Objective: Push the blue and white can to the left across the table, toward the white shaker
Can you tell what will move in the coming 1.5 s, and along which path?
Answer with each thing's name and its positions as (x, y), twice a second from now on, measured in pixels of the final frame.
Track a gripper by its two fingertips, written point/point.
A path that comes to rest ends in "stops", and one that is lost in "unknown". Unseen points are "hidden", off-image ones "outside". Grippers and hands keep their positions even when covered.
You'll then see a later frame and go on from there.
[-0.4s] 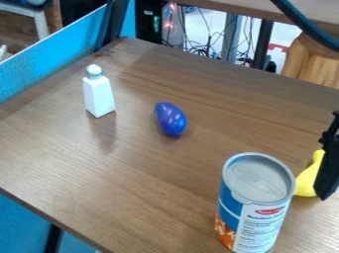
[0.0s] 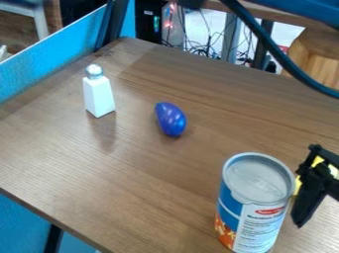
blue and white can: (253, 205) (247, 202) (197, 173) (152, 150)
black robot gripper: (299, 227)/(337, 251) (286, 224)/(337, 251) (229, 194)/(281, 217) (182, 168)/(228, 183)

